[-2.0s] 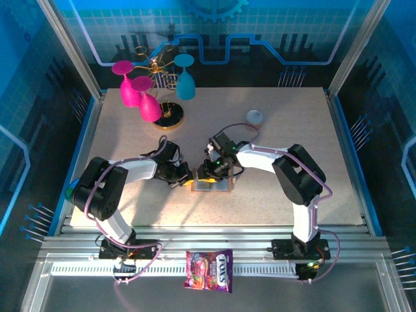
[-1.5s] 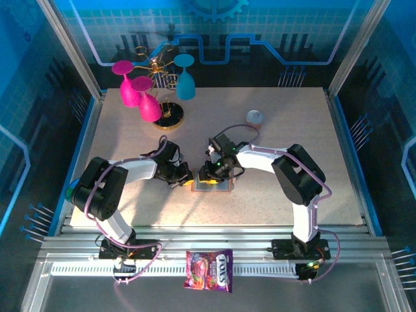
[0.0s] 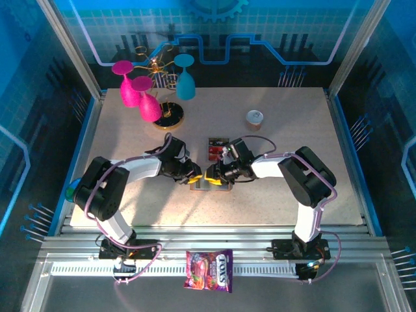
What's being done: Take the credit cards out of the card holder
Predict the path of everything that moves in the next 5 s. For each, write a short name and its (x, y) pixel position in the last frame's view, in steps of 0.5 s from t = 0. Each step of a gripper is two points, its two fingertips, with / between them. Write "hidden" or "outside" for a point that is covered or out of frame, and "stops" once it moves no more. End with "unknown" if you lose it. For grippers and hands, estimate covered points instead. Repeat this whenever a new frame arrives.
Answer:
robot's left gripper: (198, 179)/(201, 176) (199, 178)/(202, 176) (201, 177)/(204, 175) (202, 174)/(206, 171) (210, 171)/(215, 167) (219, 174)/(226, 170) (221, 175)/(228, 170) (220, 177)/(227, 173) (217, 172)/(225, 167) (202, 171)/(208, 166) (198, 175)/(201, 173)
robot's right gripper: (205, 178)/(210, 181) (206, 178)/(209, 181) (207, 178)/(211, 180) (211, 170)/(215, 173) (222, 164)/(226, 167) (226, 164)/(230, 167) (227, 163)/(231, 166) (227, 162)/(231, 165) (227, 162)/(231, 165) (222, 169)/(226, 172) (209, 174)/(212, 176)

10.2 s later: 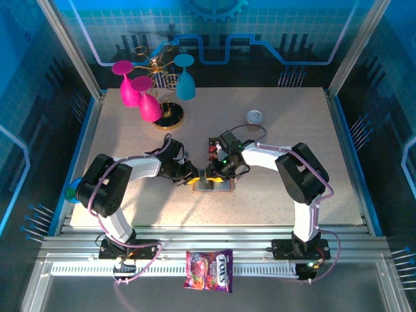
black credit card: (206, 179) (207, 179) (207, 179) (207, 179) (207, 179) (207, 179) (207, 179) (207, 179) (207, 179) (211, 180) (216, 181)
robot's right gripper: (208, 179)/(213, 180) (209, 178)/(214, 179) (212, 178)/(217, 179) (212, 178)/(216, 180) (212, 179)/(217, 181) (212, 179)/(216, 181) (211, 178)/(215, 180) (212, 180)/(216, 181) (212, 180)/(214, 181) (217, 179)/(218, 179) (224, 180)/(224, 181)

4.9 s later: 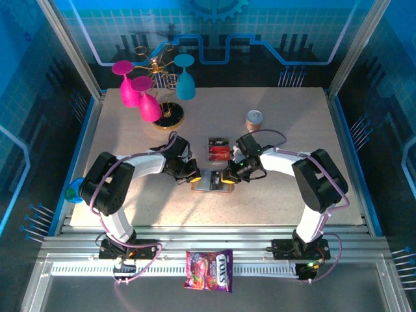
black credit card: (216, 181) (216, 180) (216, 179) (216, 179) (220, 170) (221, 152) (220, 141) stops
robot's left gripper: (199, 179)/(199, 178) (199, 179)/(200, 178) (199, 180)/(199, 179) (197, 181)/(199, 180) (194, 175)/(198, 173) (192, 169)/(196, 166) (190, 169)/(193, 166) (188, 171)/(192, 168) stops
robot's right gripper: (223, 180)/(224, 181) (225, 179)/(226, 179) (220, 177)/(221, 178) (219, 178)/(220, 178) (223, 173)/(223, 173) (226, 153)/(227, 153) (226, 140)/(226, 139) (223, 135)/(223, 135) (222, 140)/(222, 140) (222, 140)/(222, 135) (223, 134)/(224, 128)

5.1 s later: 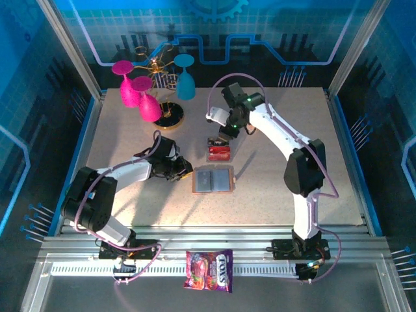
robot's left gripper: (189, 173)/(192, 172) (193, 179)/(194, 179) (194, 179)/(195, 179) (194, 179)/(195, 179) (194, 179)/(195, 179) (194, 179)/(195, 179) (194, 179)/(194, 179) (194, 178)/(195, 177) (199, 177)/(203, 174) (200, 178)/(205, 175) (204, 177)/(207, 174)
robot's right gripper: (222, 136)/(225, 131) (216, 149)/(218, 148) (209, 162)/(210, 162) (208, 176)/(210, 176) (206, 180)/(209, 180) (205, 182)/(210, 182) (206, 182)/(212, 183) (208, 182)/(212, 183) stops

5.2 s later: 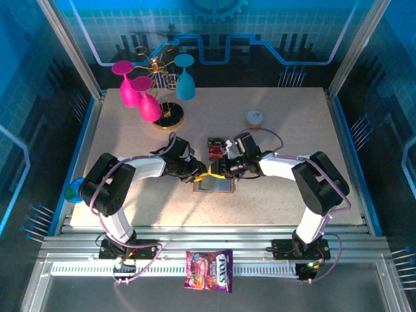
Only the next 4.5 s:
robot's left gripper: (204, 177)/(207, 174) (209, 175)/(213, 171) (218, 176)/(225, 172) (221, 181)/(229, 176) (218, 173)/(225, 168) (204, 173)/(210, 170) (202, 177)/(204, 175) (200, 180)/(201, 179) stops
robot's right gripper: (209, 173)/(213, 174) (220, 164)/(224, 166) (232, 162)/(236, 164) (237, 161)/(241, 164) (235, 164)/(239, 166) (220, 173)/(223, 174) (208, 174)/(212, 176) (206, 178)/(211, 179) (207, 180)/(212, 182) (208, 180)/(215, 182)

